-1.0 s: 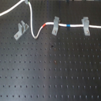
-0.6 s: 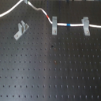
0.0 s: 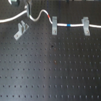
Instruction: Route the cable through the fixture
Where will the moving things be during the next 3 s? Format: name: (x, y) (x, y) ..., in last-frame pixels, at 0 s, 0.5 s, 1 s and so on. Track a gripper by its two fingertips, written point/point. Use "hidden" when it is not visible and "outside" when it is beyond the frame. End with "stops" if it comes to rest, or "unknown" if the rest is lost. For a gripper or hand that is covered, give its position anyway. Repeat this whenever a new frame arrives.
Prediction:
white cable with colored bands: (48, 16) (48, 16) (47, 17) (46, 18) (46, 19) (46, 20) (45, 21)
robot gripper: (28, 17)/(30, 16) (28, 19)/(29, 18) (26, 18)/(28, 18) (23, 20)/(25, 19) (21, 20)/(23, 19) (20, 19)/(22, 19) (18, 19)/(20, 19)

